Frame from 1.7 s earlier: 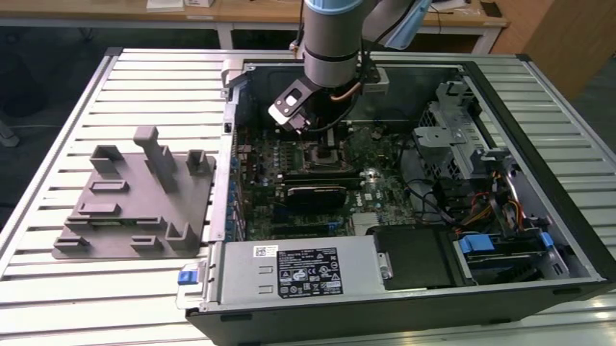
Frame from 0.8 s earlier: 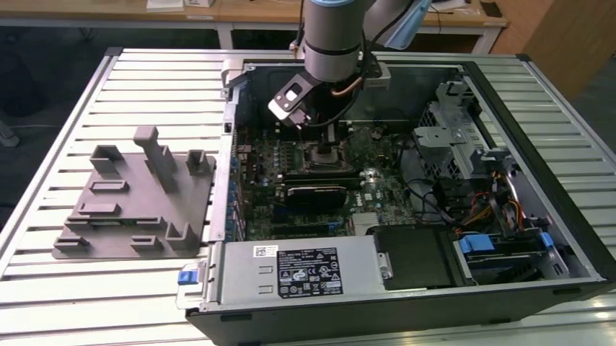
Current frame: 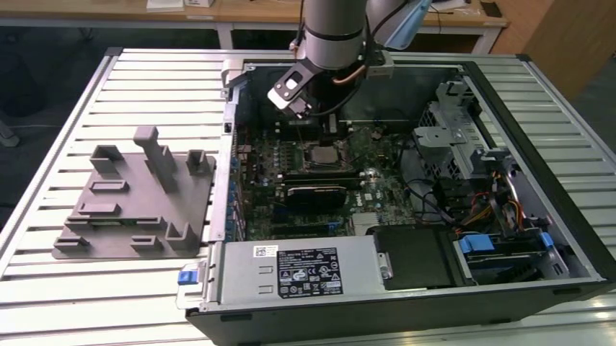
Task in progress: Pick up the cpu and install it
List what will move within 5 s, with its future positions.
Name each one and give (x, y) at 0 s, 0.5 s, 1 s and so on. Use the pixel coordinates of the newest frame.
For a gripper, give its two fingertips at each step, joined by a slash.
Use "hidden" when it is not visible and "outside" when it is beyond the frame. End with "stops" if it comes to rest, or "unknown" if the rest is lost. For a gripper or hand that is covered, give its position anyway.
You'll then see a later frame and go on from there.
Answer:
gripper: (325, 149)/(325, 149) (325, 146)/(325, 145) (326, 146)/(326, 145) (329, 145)/(329, 145) (330, 143)/(330, 143) (330, 143)/(330, 142) (330, 142)/(330, 142) (330, 141)/(330, 140) (330, 139)/(330, 139) stops

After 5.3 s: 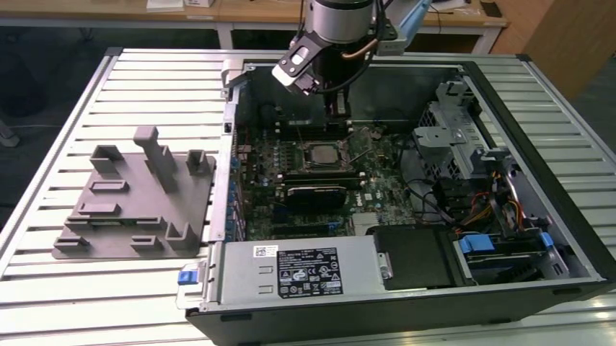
gripper: (331, 135)/(331, 135) (331, 133)/(331, 133) (331, 132)/(331, 132) (331, 132)/(331, 132) (333, 132)/(333, 132) (336, 132)/(336, 131) (340, 132)/(340, 131) (344, 132)/(344, 131) (349, 132)/(349, 131) (353, 131)/(353, 131) (358, 131)/(358, 131)

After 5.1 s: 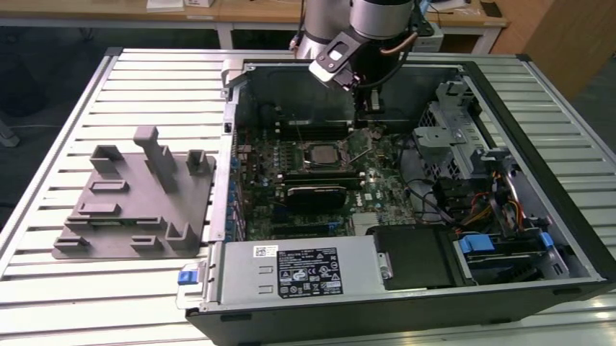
gripper: (358, 131)/(358, 131) (363, 131)/(363, 131) (367, 131)/(367, 131) (371, 131)/(371, 131) (372, 131)/(372, 131) (374, 131)/(374, 131) (378, 133)/(378, 132) (380, 136)/(380, 135) (380, 139)/(380, 139) stops

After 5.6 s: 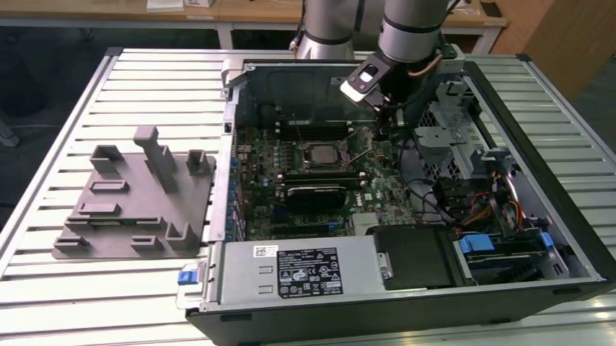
metal CPU socket load plate: (359, 144) (358, 143) (357, 142) (354, 142) (350, 141) (346, 139) (341, 140) (334, 142) (326, 151) stops
gripper: (379, 143)/(379, 143) (376, 143)/(376, 143) (372, 144)/(372, 143) (368, 144)/(368, 143) (364, 144)/(364, 143) (360, 144)/(359, 144) (355, 144)/(355, 144) (350, 144)/(350, 144) (344, 144)/(344, 144) (339, 144)/(339, 144) (335, 144)/(335, 144)

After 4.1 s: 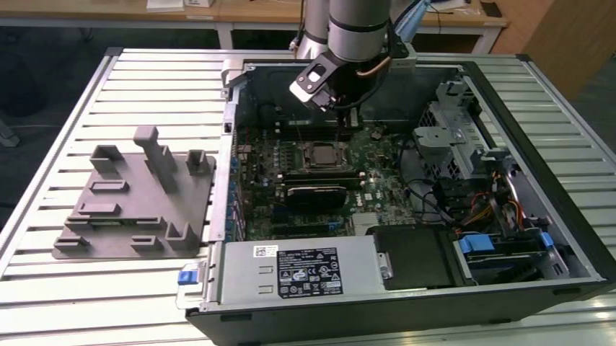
gripper: (343, 144)/(343, 144) (338, 144)/(338, 144) (334, 144)/(334, 144) (331, 144)/(331, 143) (328, 144)/(328, 143) stops

